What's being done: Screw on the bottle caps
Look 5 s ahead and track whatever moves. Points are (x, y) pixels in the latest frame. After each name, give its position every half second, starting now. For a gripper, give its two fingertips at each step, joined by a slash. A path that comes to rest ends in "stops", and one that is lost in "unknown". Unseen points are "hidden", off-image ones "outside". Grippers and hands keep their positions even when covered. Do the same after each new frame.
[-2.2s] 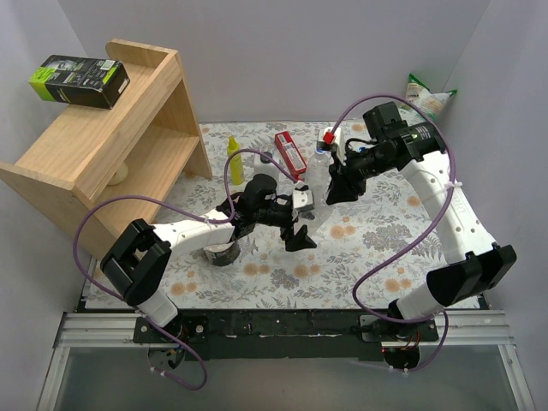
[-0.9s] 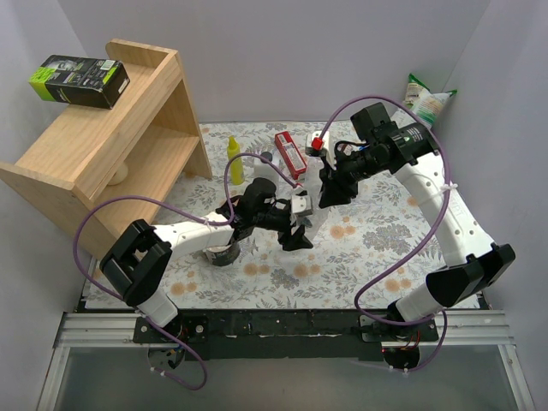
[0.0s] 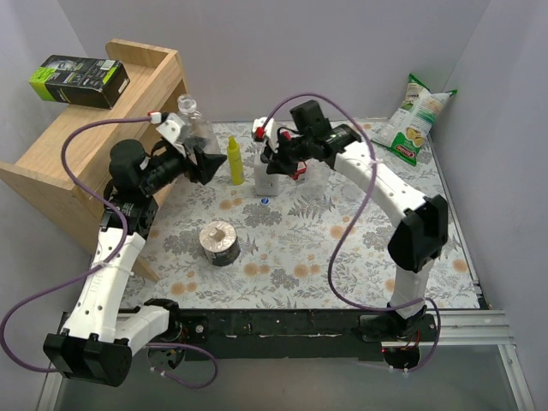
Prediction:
clear plastic bottle: (198, 134) (185, 126) (188, 123) (189, 123) (189, 122) (190, 122) (192, 124) (193, 126) (193, 128) (193, 128) (203, 138)
robot's left gripper: (211, 142)/(227, 155) (197, 137)/(213, 148) (202, 137)/(217, 146) (203, 137)/(218, 147) (205, 137)/(219, 146) (206, 138)/(220, 147) (207, 139)/(220, 148) (210, 142)/(223, 151) stops
robot's right gripper: (268, 170)/(268, 170) (268, 182)/(268, 182) (269, 189)/(269, 189) (270, 192)/(270, 192) (270, 187)/(270, 187) (272, 186)/(272, 186) (267, 200)/(268, 190) (264, 203)/(265, 190) (264, 210)/(265, 197) (263, 212)/(264, 200) (263, 212)/(263, 202)

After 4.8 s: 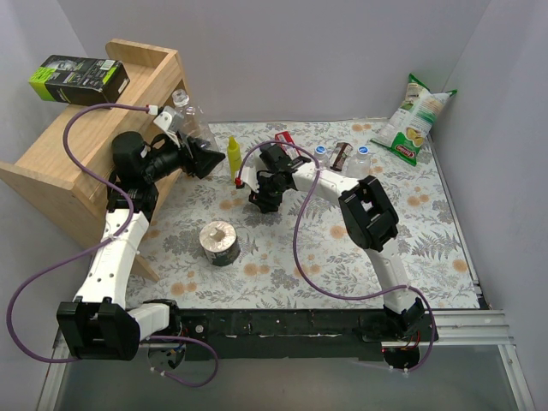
clear plastic bottle: (193, 128) (216, 152) (239, 175) (261, 203) (269, 228) (275, 243) stops
robot's left gripper: (211, 144)/(224, 153) (214, 147)/(226, 155) (237, 159)/(245, 173) (265, 217)/(269, 233) (277, 247)/(277, 265) (279, 242)/(279, 261) (279, 243)/(281, 261) (281, 243)/(282, 261) (281, 243)/(283, 261) (279, 246)/(282, 263) (278, 247)/(283, 264)
robot's right gripper: (263, 212)/(264, 202) (262, 212)/(263, 204) (275, 200)/(274, 191) (307, 195)/(306, 184) (300, 208)/(298, 197) (290, 226)/(286, 216) (288, 232)/(284, 221) (287, 234)/(282, 224) (287, 234)/(282, 224) (285, 233)/(282, 224) (282, 230)/(280, 220)

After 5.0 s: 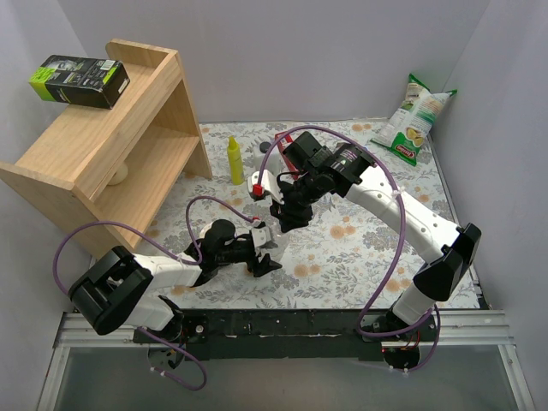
clear plastic bottle: (277, 241) (277, 241) (276, 240) (275, 237) (278, 235) (279, 232) stops
robot's left gripper: (278, 247)/(283, 264) (278, 247)/(282, 264) (280, 243)/(284, 260) (280, 243)/(285, 260) (285, 240)/(289, 257) stops
robot's right gripper: (282, 230)/(280, 220) (283, 229)/(282, 220) (285, 233)/(284, 216) (292, 240)/(291, 210) (288, 228)/(288, 199) (282, 231)/(278, 202) (284, 232)/(280, 203) (290, 232)/(286, 200) (304, 231)/(303, 200) (284, 225)/(279, 193) (287, 231)/(282, 202)

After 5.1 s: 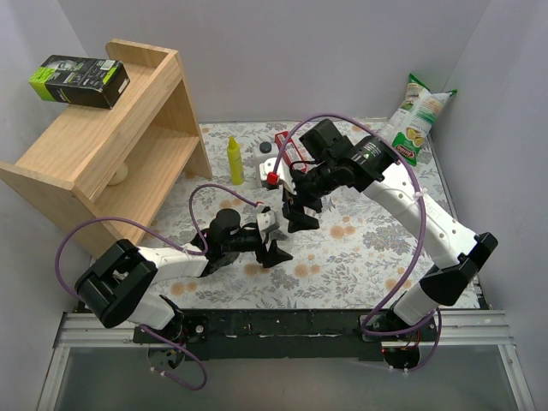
robot's right gripper: (288, 231)/(283, 202) (301, 238)/(298, 213) (291, 220)/(290, 188) (287, 226)/(282, 195) (293, 226)/(289, 197) (299, 221)/(297, 190) (290, 226)/(285, 196) (292, 226)/(289, 201) (292, 219)/(290, 187) (289, 228)/(286, 199) (303, 228)/(301, 198)

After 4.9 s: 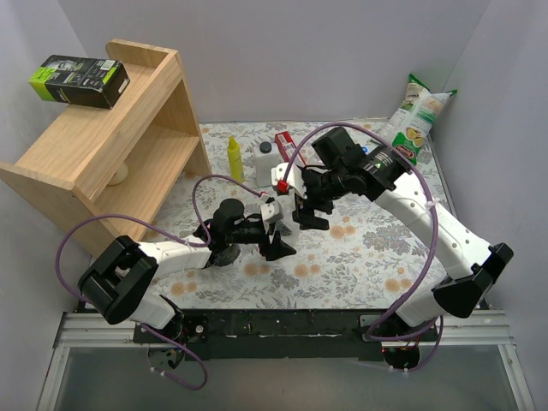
clear plastic bottle: (284, 224) (289, 234) (288, 238) (287, 238) (284, 226) (282, 215) (285, 229) (287, 234) (283, 225) (285, 222) (288, 221)
blue bottle cap: hidden (307, 220) hidden hidden hidden (303, 201) (306, 216) hidden hidden (306, 199) (306, 197)
robot's left gripper: (292, 233)/(296, 249) (286, 239)/(288, 256) (285, 240)/(285, 258) (285, 240)/(286, 258) (278, 229)/(282, 246) (275, 217)/(282, 234) (283, 234)/(285, 253) (285, 234)/(286, 253) (282, 221)/(288, 237) (283, 227)/(289, 243) (286, 228)/(292, 243)
robot's right gripper: (300, 228)/(297, 198) (313, 224)/(310, 196) (320, 242)/(307, 219) (313, 235)/(306, 223) (300, 219)/(298, 210) (294, 193)/(297, 180) (319, 235)/(310, 211) (306, 230)/(300, 219) (289, 218)/(289, 218) (299, 208)/(299, 190) (300, 206)/(301, 189)

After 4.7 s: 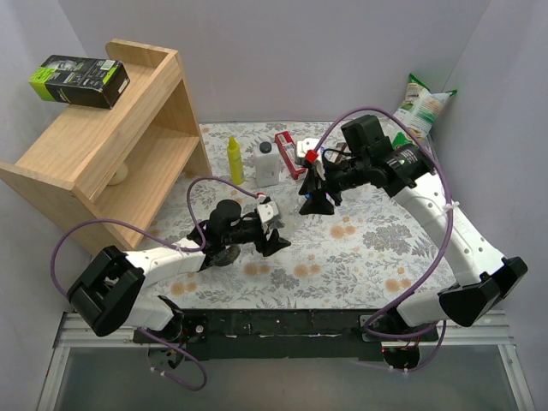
clear plastic bottle: (287, 223) (289, 221) (289, 220) (289, 217) (287, 211) (288, 214) (289, 215) (290, 215) (295, 214) (306, 211) (319, 207)
blue bottle cap: (306, 199) (307, 196) hidden hidden (302, 188) (303, 190) (304, 191) (302, 190) hidden hidden hidden
robot's left gripper: (285, 227)/(291, 243) (287, 228)/(292, 243) (286, 228)/(292, 243) (285, 229)/(293, 242) (281, 222)/(289, 236) (284, 226)/(291, 240) (285, 226)/(292, 240) (286, 226)/(293, 240) (289, 228)/(296, 240) (272, 225)/(288, 248) (268, 233)/(284, 256)
robot's right gripper: (299, 211)/(299, 193) (302, 203)/(303, 186) (302, 200)/(303, 190) (303, 196)/(305, 189) (307, 188)/(315, 172) (303, 195)/(307, 179) (300, 201)/(301, 192) (297, 196)/(299, 187) (298, 193)/(301, 187) (307, 182)/(309, 174) (315, 189)/(318, 181)

